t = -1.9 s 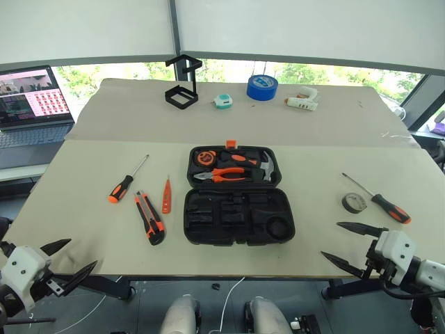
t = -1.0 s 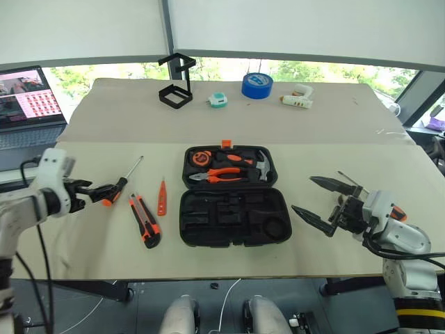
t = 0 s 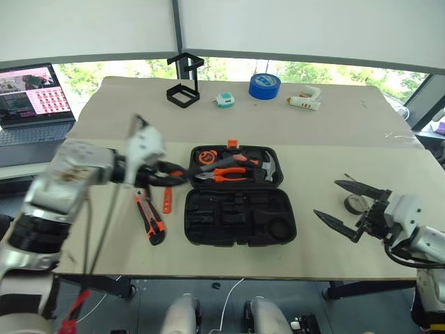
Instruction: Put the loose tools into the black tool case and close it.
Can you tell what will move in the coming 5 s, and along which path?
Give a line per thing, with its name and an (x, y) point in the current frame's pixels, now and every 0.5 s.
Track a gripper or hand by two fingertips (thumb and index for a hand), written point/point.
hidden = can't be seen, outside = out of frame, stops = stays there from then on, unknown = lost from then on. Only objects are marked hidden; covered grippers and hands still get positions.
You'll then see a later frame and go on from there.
orange and black screwdriver: (205, 168) (221, 193) (224, 195) (224, 197) (223, 198) (223, 198) (221, 199) (219, 200) (218, 200) (217, 200) (214, 200)
orange and black screwdriver: (384, 202) (382, 202) (382, 202) (383, 202) (384, 202) (381, 201) (378, 199) (376, 197) (375, 196) (372, 180) (319, 173)
orange voltage tester pen: (168, 196) (165, 197) (165, 196) (166, 196) (167, 196) hidden (165, 198) (163, 199) (161, 200) (160, 201) (157, 201)
orange and black utility knife: (150, 219) (148, 219) (149, 219) (149, 218) (150, 218) (149, 219) (148, 220) hidden hidden (143, 225) (141, 225)
black electrical tape roll: (356, 204) (354, 203) (354, 203) (355, 203) (355, 204) (354, 202) (351, 200) (349, 199) (348, 198) (347, 197) (344, 195)
black plastic tool case: (239, 197) (237, 197) (237, 197) (238, 197) (238, 197) (237, 197) (235, 197) (233, 197) (233, 198) (231, 198) (229, 197)
left gripper: (185, 170)/(188, 180) (212, 190)/(211, 199) (214, 192)/(212, 203) (216, 190)/(215, 197) (222, 193)/(221, 197) (220, 197)/(220, 201) (169, 214)/(175, 242) (187, 192)/(198, 230) (198, 193)/(208, 231) (194, 194)/(204, 231) (178, 201)/(191, 233)
right gripper: (334, 182)/(314, 210) (332, 183)/(312, 213) (329, 182)/(309, 211) (328, 182)/(308, 209) (329, 183)/(309, 208) (353, 190)/(328, 213) (417, 235)/(385, 249) (412, 197)/(386, 214) (396, 200)/(380, 212) (388, 187)/(379, 195) (333, 174)/(328, 184)

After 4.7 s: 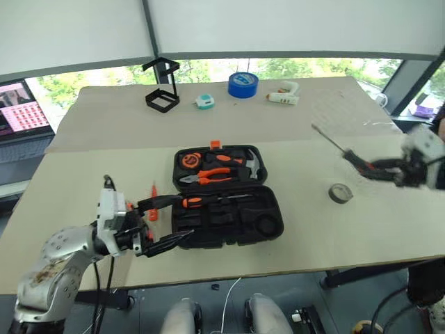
orange and black screwdriver: (211, 200) (216, 199) (220, 198) (220, 198) (220, 199) (219, 199) (217, 199) (216, 199) (218, 199) stops
orange and black screwdriver: (353, 158) (297, 182) (252, 202) (252, 203) (252, 204) (251, 204) (250, 205) (249, 205) (251, 205) stops
orange voltage tester pen: (154, 203) (159, 200) (163, 198) (164, 198) (163, 198) (162, 199) (161, 199) (160, 200) (162, 198) (163, 198) (163, 186)
orange and black utility knife: (138, 228) (143, 224) (147, 221) stops
black electrical tape roll: (341, 193) (347, 197) (352, 199) (352, 199) (353, 199) hidden hidden (347, 198) (349, 199) (351, 200) (353, 201)
black plastic tool case: (225, 198) (231, 197) (235, 196) (235, 197) (234, 197) (233, 197) (232, 197) (231, 198) (233, 197) stops
left gripper: (183, 198)/(194, 230) (176, 203)/(188, 235) (171, 207)/(185, 239) (176, 207)/(190, 239) (177, 207)/(191, 239) (154, 212)/(173, 238) (98, 230)/(126, 247) (43, 248)/(79, 255) (91, 225)/(120, 230) (148, 199)/(170, 204) (160, 184)/(174, 187)
right gripper: (369, 164)/(361, 173) (310, 181)/(306, 192) (263, 195)/(263, 207) (264, 191)/(265, 207) (255, 191)/(257, 205) (255, 196)/(254, 204) (283, 190)/(278, 209) (311, 184)/(302, 214) (300, 175)/(292, 208) (283, 164)/(278, 200) (281, 165)/(276, 202)

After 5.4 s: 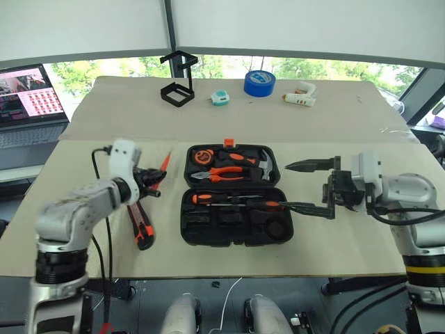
orange voltage tester pen: (161, 173) (213, 210) (214, 211) (213, 212) (214, 212) (212, 212) (211, 213) stops
left gripper: (159, 172)/(166, 174) (210, 203)/(209, 214) (214, 207)/(212, 216) (213, 207)/(211, 216) (218, 198)/(216, 210) (221, 189)/(220, 202) (218, 200)/(217, 207) (208, 204)/(207, 208) (149, 210)/(156, 215) (63, 259)/(94, 268) (113, 222)/(141, 221)
right gripper: (284, 168)/(278, 203) (305, 189)/(301, 223) (305, 196)/(300, 232) (303, 195)/(299, 231) (300, 192)/(296, 227) (299, 190)/(294, 224) (298, 188)/(292, 222) (298, 187)/(292, 220) (304, 190)/(299, 222) (303, 197)/(298, 231) (281, 185)/(280, 225)

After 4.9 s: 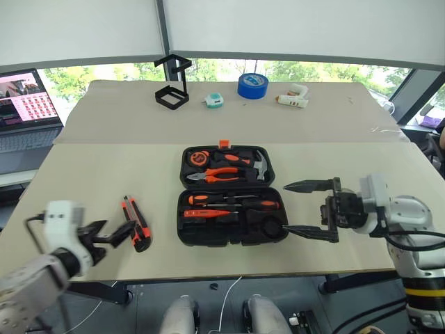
orange and black utility knife: (137, 224) (140, 222) (136, 215) (172, 220) (207, 226) (228, 229) (226, 227) (225, 229) stops
left gripper: (107, 221)/(136, 222) (139, 224)/(161, 219) (130, 223)/(145, 219) (163, 223)/(173, 227) (197, 223)/(201, 236) (217, 223)/(218, 240) (218, 222)/(218, 238) (226, 201)/(224, 231) (233, 208)/(232, 218) (238, 217)/(238, 221) (236, 219)/(236, 223)
right gripper: (283, 187)/(282, 227) (273, 178)/(272, 217) (272, 179)/(270, 216) (286, 187)/(280, 223) (300, 194)/(291, 231) (308, 197)/(297, 233) (307, 194)/(295, 230) (307, 192)/(294, 227) (304, 191)/(292, 226) stops

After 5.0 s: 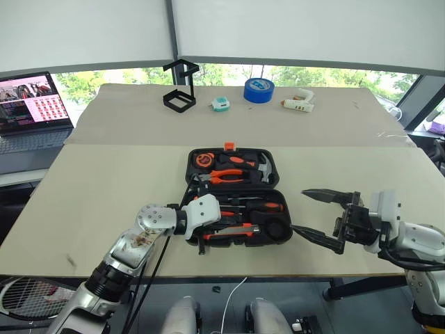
black electrical tape roll: (351, 202) (350, 201) (352, 202) (350, 200) (355, 202) (347, 203) (319, 213) (290, 223) (278, 230) (278, 231) (280, 235)
left gripper: (236, 219)/(236, 223) (230, 222)/(229, 226) (162, 189)/(176, 213) (170, 202)/(179, 237) (197, 195)/(207, 233) (206, 197)/(216, 236) (199, 209)/(207, 249) (191, 222)/(198, 262) (184, 217)/(191, 248) (189, 201)/(192, 218) (194, 191)/(194, 195)
right gripper: (301, 192)/(289, 225) (300, 192)/(288, 225) (385, 205)/(357, 223) (392, 209)/(364, 223) (360, 197)/(343, 212) (346, 202)/(339, 208) (317, 213)/(311, 220) (287, 223)/(284, 233) (275, 223)/(275, 236) (275, 203)/(275, 212) (277, 189)/(277, 193)
human hand on the left: outside outside outside outside outside (6, 162)/(14, 155) (4, 159)/(10, 153) (2, 156)/(6, 152) (0, 152)/(3, 148) outside outside

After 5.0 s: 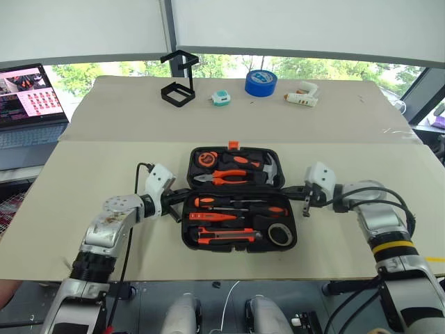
black plastic tool case: (238, 200) (239, 206) (237, 205) (237, 205) (237, 199) (230, 197) (228, 211) (229, 221) (230, 220) (220, 198) (218, 189)
left gripper: (194, 191)/(194, 195) (188, 191)/(188, 196) (189, 172)/(189, 177) (192, 174)/(192, 179) (191, 174)/(191, 179) (177, 178)/(180, 182) (145, 189)/(162, 201) (149, 185)/(162, 195) (172, 186)/(172, 189) (167, 202)/(168, 205) (150, 214)/(151, 216)
right gripper: (277, 189)/(277, 193) (285, 195)/(285, 198) (283, 179)/(283, 182) (277, 177)/(278, 182) (274, 173)/(274, 177) (277, 176)/(276, 181) (287, 194)/(282, 210) (284, 232)/(281, 245) (267, 253)/(267, 257) (257, 209)/(257, 213) (262, 202)/(263, 205)

